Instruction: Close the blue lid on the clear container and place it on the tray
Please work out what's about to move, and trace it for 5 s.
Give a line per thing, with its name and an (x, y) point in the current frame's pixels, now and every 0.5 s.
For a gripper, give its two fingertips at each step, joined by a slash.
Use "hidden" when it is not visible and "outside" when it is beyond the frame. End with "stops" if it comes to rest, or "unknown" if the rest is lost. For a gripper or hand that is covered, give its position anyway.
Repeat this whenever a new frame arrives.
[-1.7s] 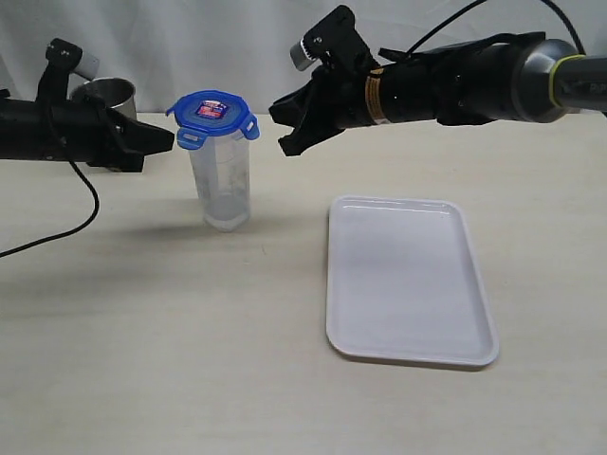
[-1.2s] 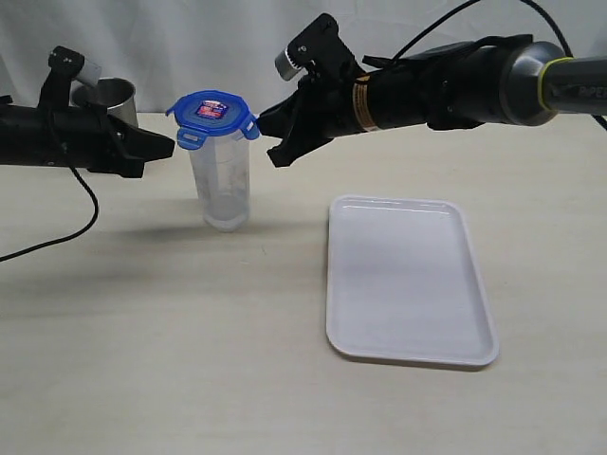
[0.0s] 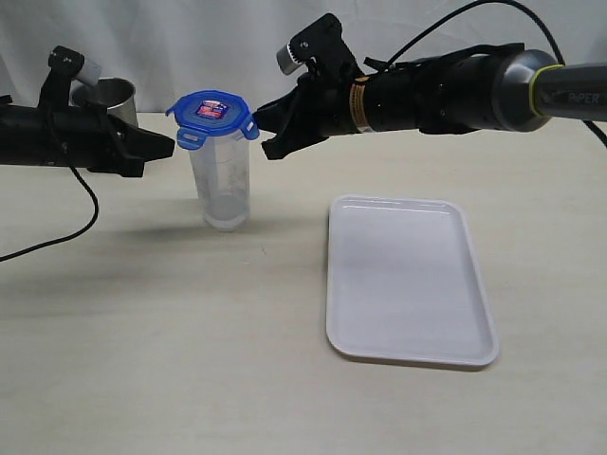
robot's right gripper: (257, 118)/(259, 116) (252, 124)/(254, 122) (248, 134)/(250, 132) (278, 108)/(280, 106) (264, 115)/(266, 113) (249, 124)/(252, 122) (248, 138)/(250, 136) (272, 117)/(274, 116) (250, 127)/(252, 125) (249, 147)/(251, 146) (251, 145)/(253, 144)

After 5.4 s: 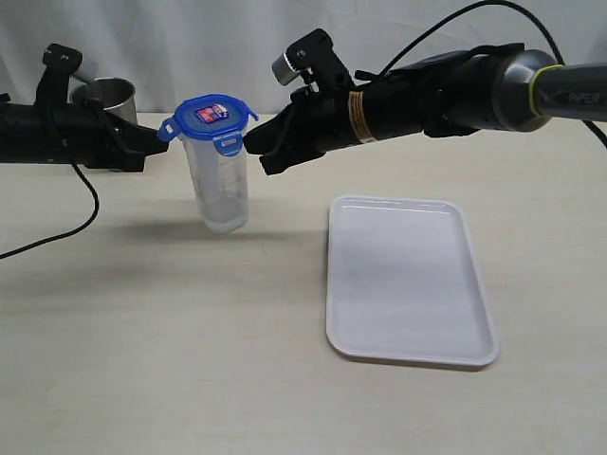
robot's left gripper: (165, 139)/(166, 140) (163, 140)/(164, 140) (162, 142)/(164, 143) (162, 146)/(163, 147) (154, 130)/(156, 132) (145, 98)/(147, 100) (118, 113)/(152, 161) outside/(64, 156) outside/(15, 73) outside/(35, 78) outside/(38, 94)
robot's right gripper: (245, 142)/(247, 141) (245, 129)/(247, 127) (233, 65)/(236, 63) (196, 113)/(198, 111) (195, 103)/(198, 101) (239, 54)/(244, 53) (272, 55)/(290, 55) (272, 57)/(290, 56) (270, 58)/(287, 57) (269, 62)/(286, 60) (267, 63)/(284, 62)

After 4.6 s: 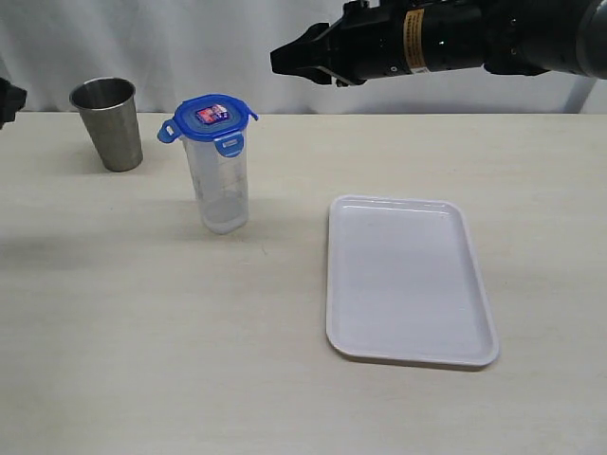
robot's left gripper: outside/(23, 95) outside/(45, 88) outside outside outside/(24, 22) (66, 147)/(132, 159) (109, 163)/(166, 188) (139, 172)/(187, 229) (163, 173)/(211, 221) (187, 153)/(229, 199) (213, 148)/(253, 194)

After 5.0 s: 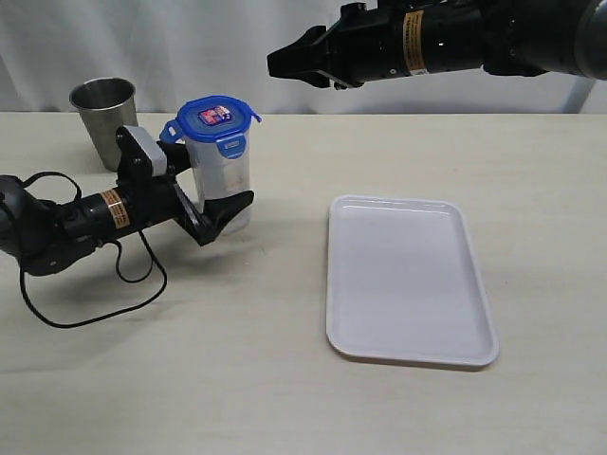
clear container with blue lid: (218, 162) (219, 161) (219, 161) (220, 162) (228, 172) (220, 199) (217, 211) (218, 209) (219, 207) (214, 205) (207, 204)
robot's left gripper: (213, 148)/(253, 194) (218, 144)/(260, 177) (223, 147)/(264, 181) (226, 151)/(257, 177) (235, 159)/(262, 191) (241, 188)/(248, 235) (244, 204)/(242, 254) (243, 198)/(244, 248) (242, 195)/(244, 244) (241, 195)/(244, 244) (237, 193)/(240, 241)
robot's right gripper: (266, 65)/(282, 63) (266, 69)/(283, 68) (266, 69)/(283, 68) (266, 69)/(283, 68) (275, 62)/(304, 59) (387, 39)/(422, 32) (355, 90)/(383, 96) (241, 125)/(280, 134) (234, 161)/(271, 167) (222, 166)/(257, 175) (213, 175)/(242, 186)

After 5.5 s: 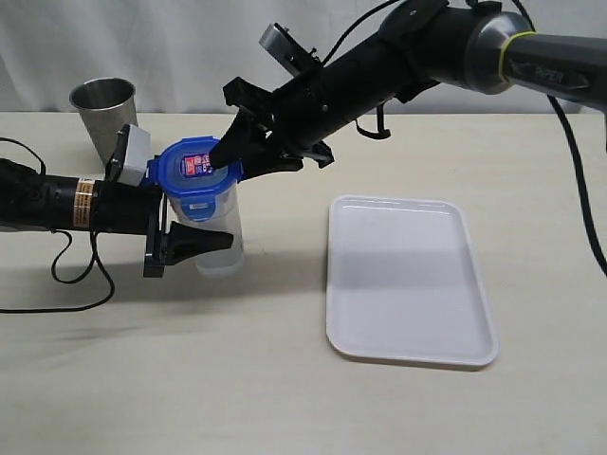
clear container with blue lid: (205, 203) (215, 205) (217, 204) (215, 203) (212, 202) (209, 200) (206, 195) (204, 193) (216, 198) (228, 207) (233, 214)
robot's left gripper: (235, 194)/(238, 242) (240, 194)/(243, 243) (241, 194)/(245, 242) (241, 194)/(245, 242) (239, 193)/(244, 239) (236, 190)/(243, 235) (232, 183)/(242, 225) (229, 180)/(241, 221) (234, 172)/(241, 228) (242, 177)/(242, 238) (255, 188)/(251, 250)
robot's right gripper: (209, 180)/(234, 192) (220, 174)/(261, 184) (230, 135)/(265, 120) (219, 194)/(226, 156) (213, 203)/(218, 163) (217, 211)/(217, 171) (216, 204)/(217, 166) (212, 202)/(212, 167) (227, 203)/(229, 163) (214, 169)/(226, 125) (233, 204)/(237, 168)

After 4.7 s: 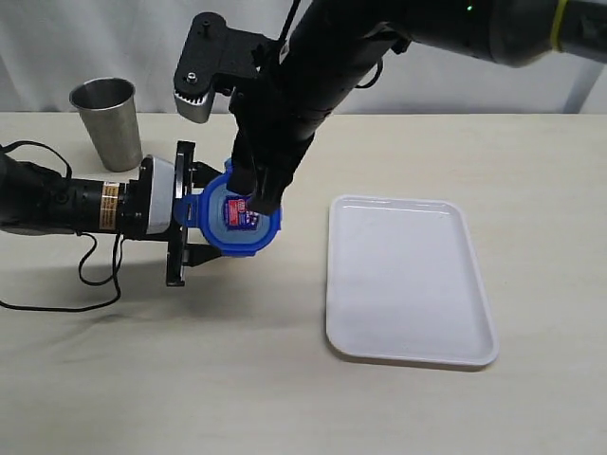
clear container with blue lid: (231, 210) (234, 217) (233, 228) (229, 238) (228, 205) (228, 188) (228, 196) stops
robot's left gripper: (253, 184)/(250, 246) (254, 190)/(249, 251) (253, 193)/(247, 257) (254, 198)/(244, 266) (252, 172)/(262, 224) (247, 168)/(264, 204) (252, 182)/(264, 223) (252, 179)/(266, 219) (228, 183)/(242, 231) (245, 182)/(260, 227) (246, 186)/(259, 230)
robot's right gripper: (235, 183)/(244, 144) (233, 216)/(236, 181) (239, 224)/(241, 202) (236, 232)/(237, 210) (226, 138)/(250, 116) (212, 125)/(245, 116) (226, 132)/(240, 128) (231, 144)/(234, 143) (230, 145)/(233, 144) (230, 146)/(234, 145) (243, 142)/(246, 141)

